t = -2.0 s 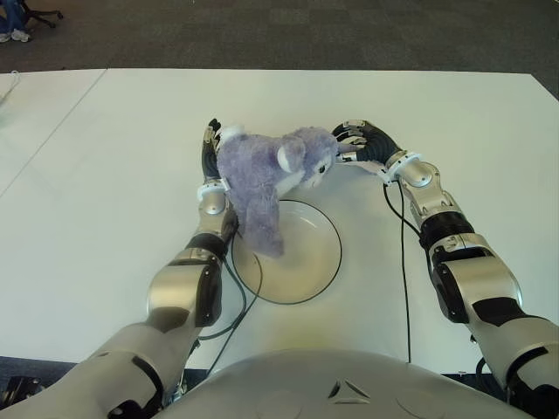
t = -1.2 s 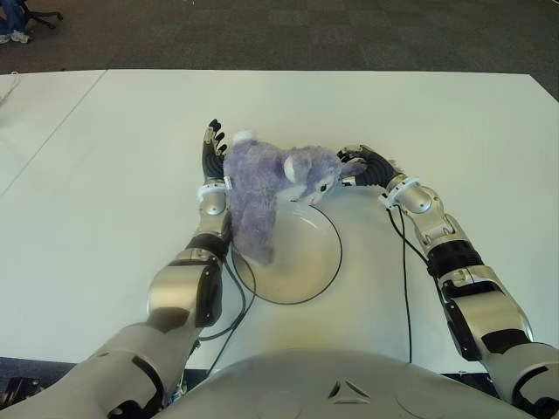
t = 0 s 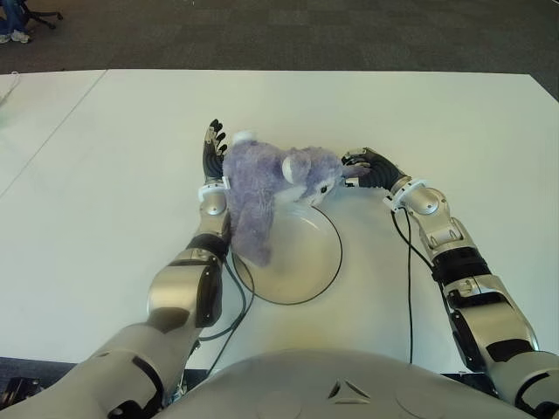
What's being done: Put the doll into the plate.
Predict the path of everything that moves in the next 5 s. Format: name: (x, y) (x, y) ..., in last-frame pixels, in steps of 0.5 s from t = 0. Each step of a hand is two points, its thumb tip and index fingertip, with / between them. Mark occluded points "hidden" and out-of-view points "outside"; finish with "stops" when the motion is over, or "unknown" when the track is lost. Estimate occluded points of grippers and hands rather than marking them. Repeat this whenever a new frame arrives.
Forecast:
purple plush bunny: (276, 186) (273, 188) (273, 188) (272, 187) (273, 191) (276, 199) (279, 206) (282, 211) stops
right robot hand: (342, 182)/(341, 159) (335, 195)/(341, 161) (336, 195)/(342, 157) (340, 197)/(343, 153) (343, 207)/(344, 159) (344, 222)/(347, 175) (345, 237)/(350, 190) (347, 250)/(354, 202) (351, 260)/(360, 207) (356, 269)/(363, 214) (358, 266)/(362, 211)

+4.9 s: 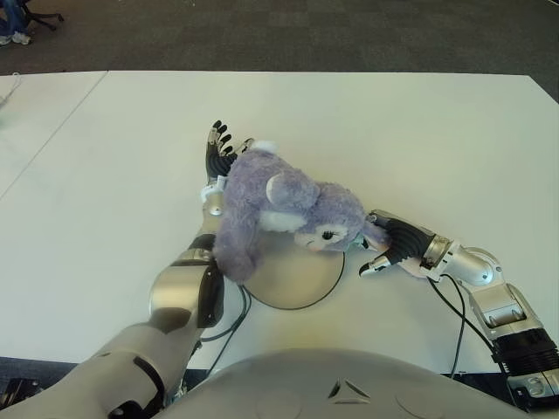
purple plush bunny: (286, 214) (287, 211) (290, 210) (291, 210) (291, 209) (294, 205) (298, 201) (301, 197) (300, 199) (298, 198) (291, 200)
cream plate with dark rim: (289, 258) (293, 255) (296, 253) (297, 253) (299, 252) (305, 248) (312, 243) (319, 239) (318, 240) stops
right robot hand: (359, 273)/(364, 217) (360, 251)/(360, 199) (371, 241)/(361, 191) (374, 235)/(361, 189) (375, 227)/(360, 186) (378, 212)/(367, 177) (381, 195)/(376, 166) (383, 181)/(384, 156) (384, 184)/(384, 158) (383, 184)/(383, 157) (378, 184)/(377, 159)

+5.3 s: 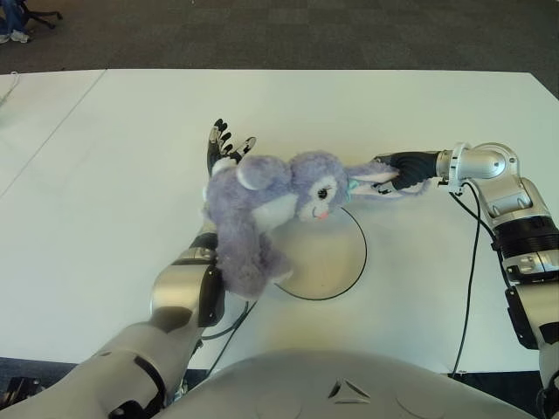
purple plush bunny: (282, 205) (279, 202) (276, 199) (274, 197) (275, 199) (284, 209) (291, 217) (297, 223) (302, 227) (305, 230) (308, 233)
cream plate with dark rim: (312, 249) (310, 252) (308, 256) (307, 258) (307, 258) (306, 260) (307, 263) (307, 267) (307, 270) stops
right robot hand: (372, 188)/(371, 162) (372, 185)/(374, 156) (372, 182)/(376, 150) (372, 180)/(377, 147) (374, 183)/(379, 150) (382, 207)/(387, 175) (388, 222)/(390, 191) (393, 235)/(391, 203) (395, 247)/(391, 214) (396, 254)/(390, 221) (398, 260)/(391, 227)

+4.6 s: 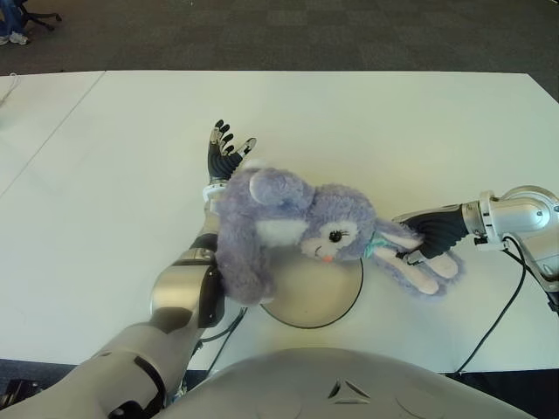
right robot hand: (397, 255)/(390, 222) (398, 261)/(391, 228) (406, 264)/(393, 230) (404, 260)/(391, 227) (408, 274)/(390, 227) (425, 286)/(390, 226) (428, 288)/(390, 226) (438, 289)/(393, 229) (444, 248)/(376, 193) (429, 221)/(366, 171) (429, 218)/(367, 170)

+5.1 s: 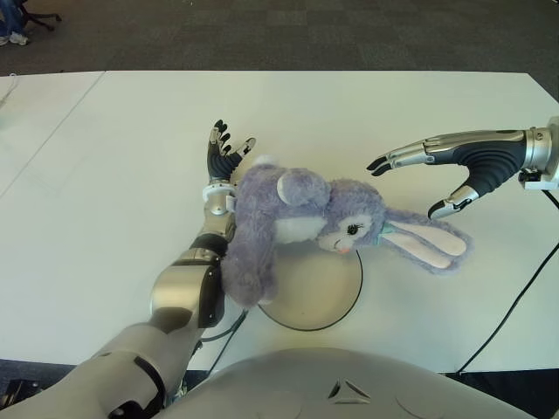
purple plush bunny: (314, 223) (314, 223) (314, 223) (313, 223) (313, 223) (313, 223) (312, 223) (312, 223) (309, 224) (308, 214) (307, 199)
cream plate with dark rim: (306, 274) (306, 274) (306, 274) (305, 274) (305, 274) (305, 274) (304, 274) (304, 274) (303, 274) (297, 276) (289, 277)
left robot hand: (254, 139)/(218, 122) (255, 138)/(218, 121) (253, 135)/(218, 119) (253, 136)/(218, 120) (254, 137)/(218, 120) (253, 137)/(218, 120) (253, 137)/(218, 120) (253, 137)/(217, 120) (251, 138)/(215, 119) (245, 139)/(211, 120) (239, 140)/(205, 121)
right robot hand: (430, 217)/(367, 169) (466, 149)/(395, 99) (457, 76)/(420, 32) (440, 90)/(438, 61) (410, 114)/(423, 94) (377, 138)/(392, 119) (366, 137)/(383, 118) (360, 136)/(379, 116) (353, 127)/(373, 107) (352, 128)/(370, 110) (352, 132)/(369, 116)

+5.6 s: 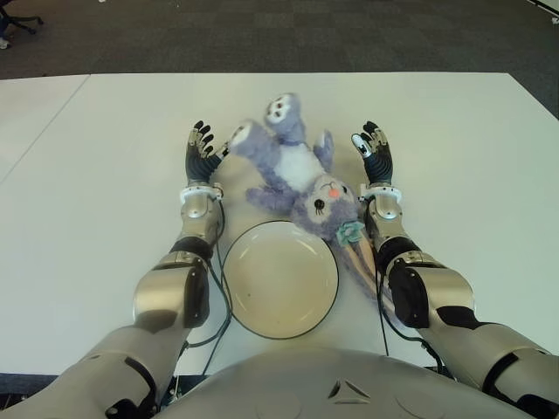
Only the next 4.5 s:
purple plush bunny: (307, 182) (320, 171) (314, 173) (309, 175) (311, 175) (314, 175) (318, 177) (320, 176) stops
left robot hand: (232, 141)/(199, 123) (233, 142)/(199, 124) (232, 142)/(197, 124) (236, 143)/(203, 124) (257, 148)/(230, 123) (277, 150)/(256, 125) (287, 148)/(275, 131) (291, 146)/(282, 129) stops
right robot hand: (353, 136)/(367, 123) (354, 137)/(367, 125) (357, 136)/(368, 125) (356, 136)/(367, 125) (353, 137)/(366, 122) (348, 139)/(364, 120) (334, 143)/(353, 123) (332, 145)/(351, 123) (335, 146)/(351, 124) (339, 147)/(352, 126)

